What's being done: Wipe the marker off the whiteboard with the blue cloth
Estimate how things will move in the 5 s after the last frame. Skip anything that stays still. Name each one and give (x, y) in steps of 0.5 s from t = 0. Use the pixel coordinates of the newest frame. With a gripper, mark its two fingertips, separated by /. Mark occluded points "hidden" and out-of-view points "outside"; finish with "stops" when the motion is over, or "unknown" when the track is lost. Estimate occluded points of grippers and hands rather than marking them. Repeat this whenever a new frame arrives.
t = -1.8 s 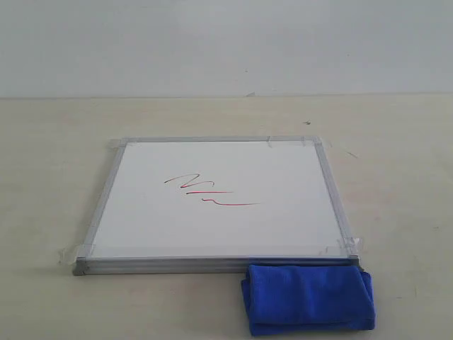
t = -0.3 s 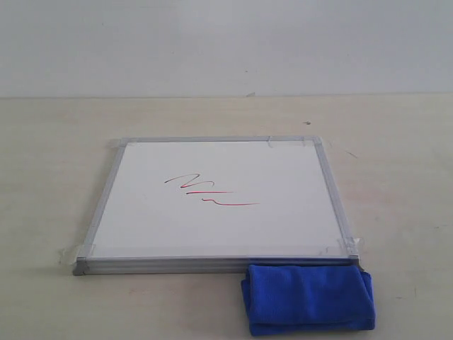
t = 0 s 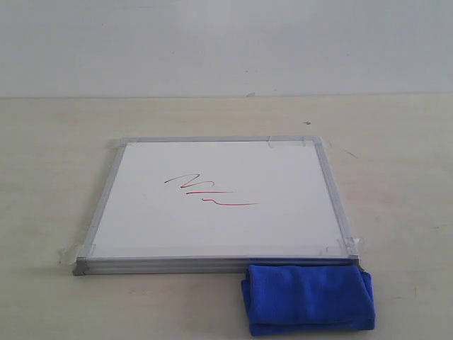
blue cloth: (309, 298) (309, 298) (309, 298) (309, 298) (309, 298) (309, 298) (309, 298) (309, 298) (310, 299) (305, 289) (270, 239)
robot's right gripper: outside outside (443, 95)/(443, 95) (311, 171)/(311, 171) (289, 269)/(289, 269) (278, 301)/(293, 254) (277, 317)/(295, 273) (277, 335)/(295, 292) (288, 323)/(295, 309) (297, 333)/(302, 322) (251, 224)/(257, 215)

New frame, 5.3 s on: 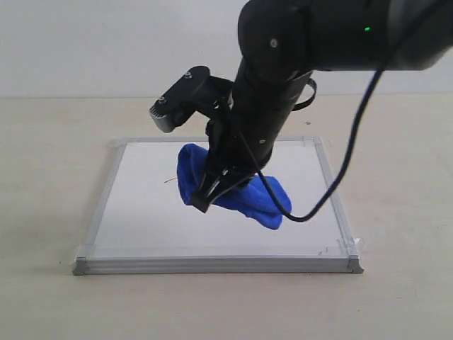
blue cloth: (232, 188) (234, 193) (262, 189) (231, 191) (206, 187) (217, 178) (216, 182) (208, 173) (175, 182) (167, 178) (191, 170)
robot's right gripper: (215, 189)/(221, 181) (215, 193)/(221, 188) (226, 207)/(232, 202) (245, 189)/(252, 186) (191, 195)/(197, 191) (184, 206)/(189, 201) (203, 186)/(208, 182) (173, 189)/(179, 186) (173, 175)/(179, 172) (139, 192)/(145, 188) (205, 159)/(211, 157)

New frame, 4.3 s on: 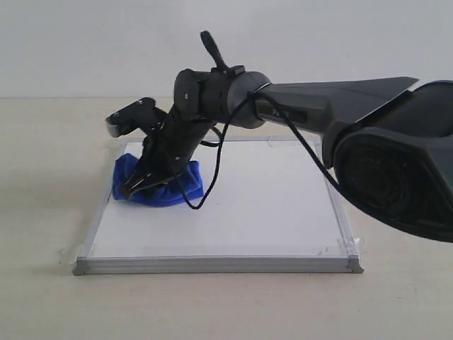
blue cloth: (158, 181) (181, 173) (205, 164) (242, 155) (219, 181) (239, 197) (324, 198) (372, 196) (370, 193) (366, 189) (365, 187)
robot's right gripper: (136, 190)/(142, 186) (201, 162)/(207, 159) (182, 194)/(187, 190) (229, 166)/(234, 163) (216, 194)/(220, 190) (196, 212)/(200, 207) (291, 199)/(297, 196) (366, 175)/(374, 177) (352, 173)/(359, 176) (333, 170)/(376, 186) (344, 129)/(378, 131)

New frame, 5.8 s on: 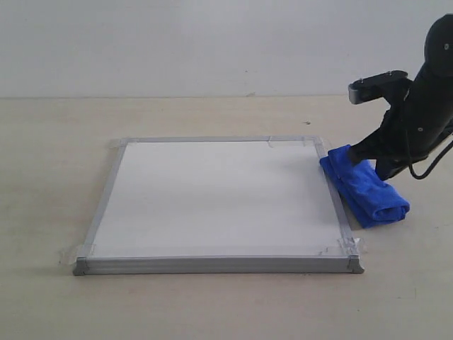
robot's right gripper: (378, 174)/(380, 174) (404, 196)/(406, 196) (400, 207)/(400, 207) (390, 216)/(390, 216) (401, 161)/(401, 161) (449, 166)/(449, 166) outside outside outside outside outside

